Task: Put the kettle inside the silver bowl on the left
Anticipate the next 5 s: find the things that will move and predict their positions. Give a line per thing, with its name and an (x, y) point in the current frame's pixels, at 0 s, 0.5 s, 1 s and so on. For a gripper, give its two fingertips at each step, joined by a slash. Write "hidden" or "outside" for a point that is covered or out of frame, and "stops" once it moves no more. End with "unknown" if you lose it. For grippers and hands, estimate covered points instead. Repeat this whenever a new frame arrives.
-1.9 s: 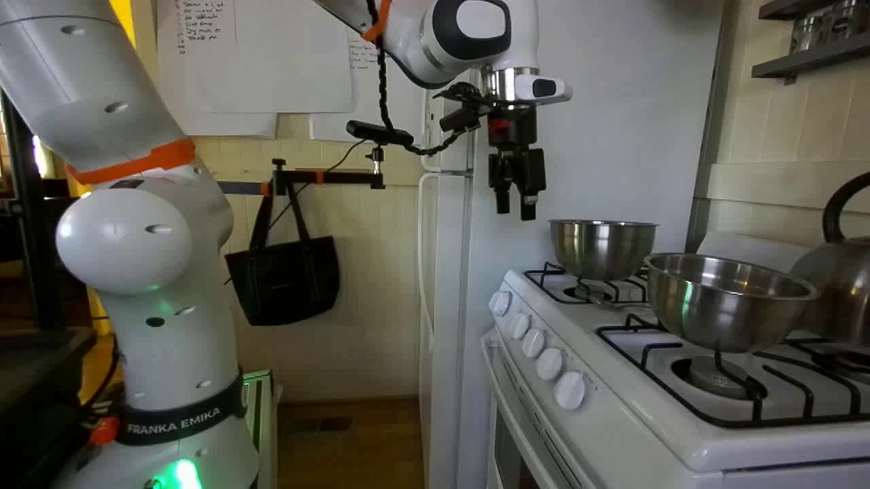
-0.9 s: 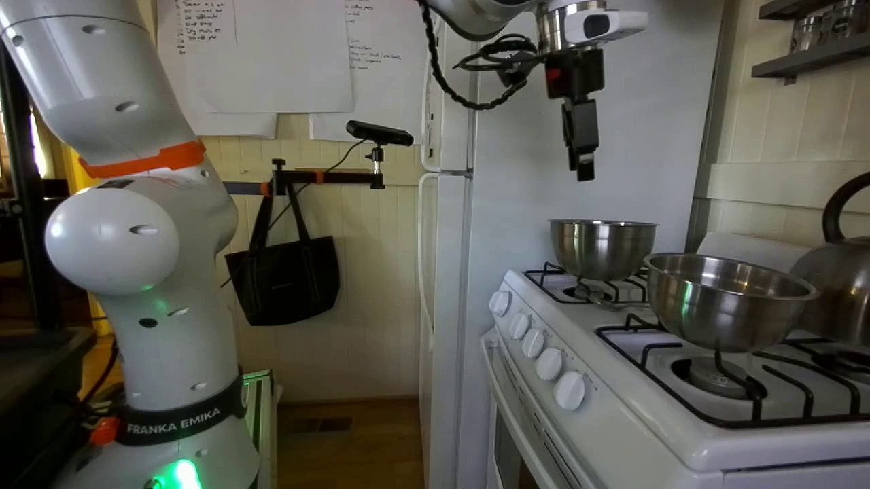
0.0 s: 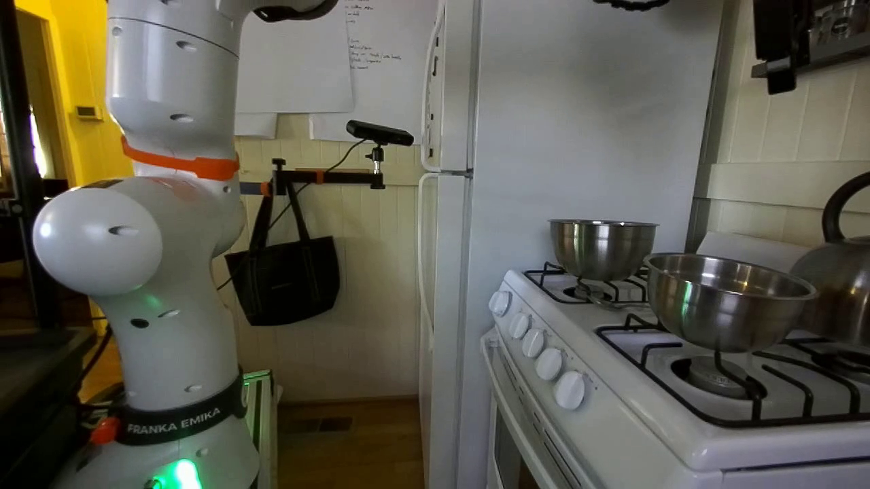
steel kettle with black handle: (865, 272) (865, 272) (865, 272) (865, 272) (865, 272) (865, 272) (865, 272) (865, 272) (863, 263) (860, 248) (858, 232)
gripper: (786, 92)/(798, 70) (794, 93)/(808, 71) (825, 104)/(867, 73) outside outside outside outside outside outside outside outside

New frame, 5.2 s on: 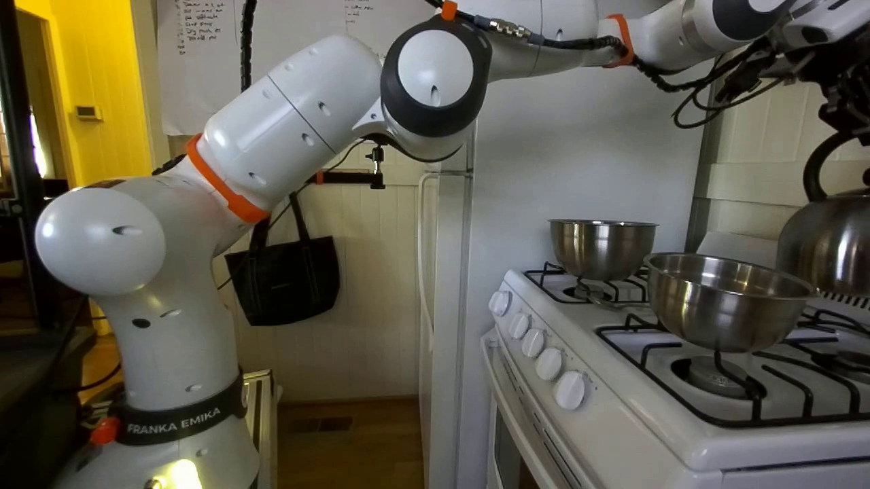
steel kettle with black handle: (856, 225) (821, 171) (779, 118) (732, 92) (684, 98) (655, 114) (637, 132) (623, 156) (613, 167) (608, 172) (610, 181)
gripper: outside (828, 90)/(828, 84) (762, 40)/(758, 37) (708, 30)/(703, 27) (665, 41)/(661, 38) (635, 62)/(632, 58) (620, 78)/(618, 74) (614, 111)/(612, 107) (603, 117)/(601, 113) (603, 122)/(600, 119) (605, 130)/(603, 127)

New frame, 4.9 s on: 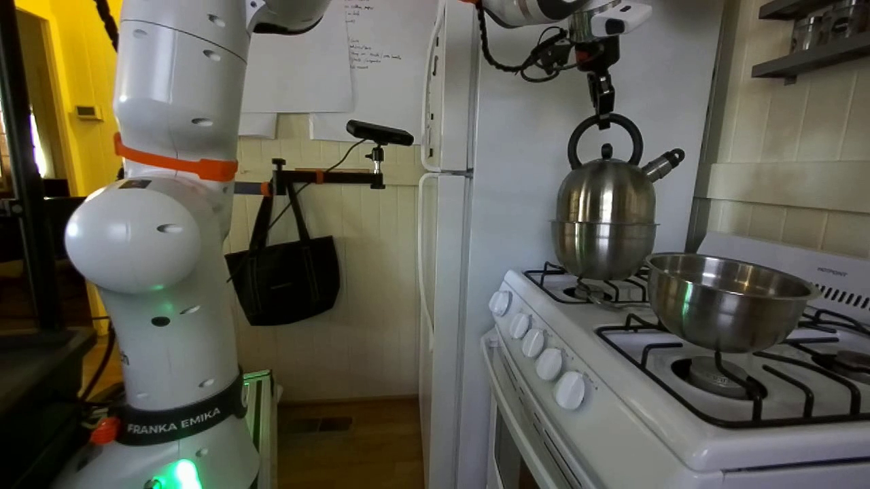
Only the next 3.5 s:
steel kettle with black handle: (610, 179) (608, 187) (608, 193) (608, 198) stops
gripper: (605, 129)/(603, 125) (603, 136)/(601, 133) (604, 143)/(602, 140) (605, 148)/(603, 145) (607, 152)/(605, 149) (609, 153)/(606, 147) (613, 140)/(607, 126) unknown

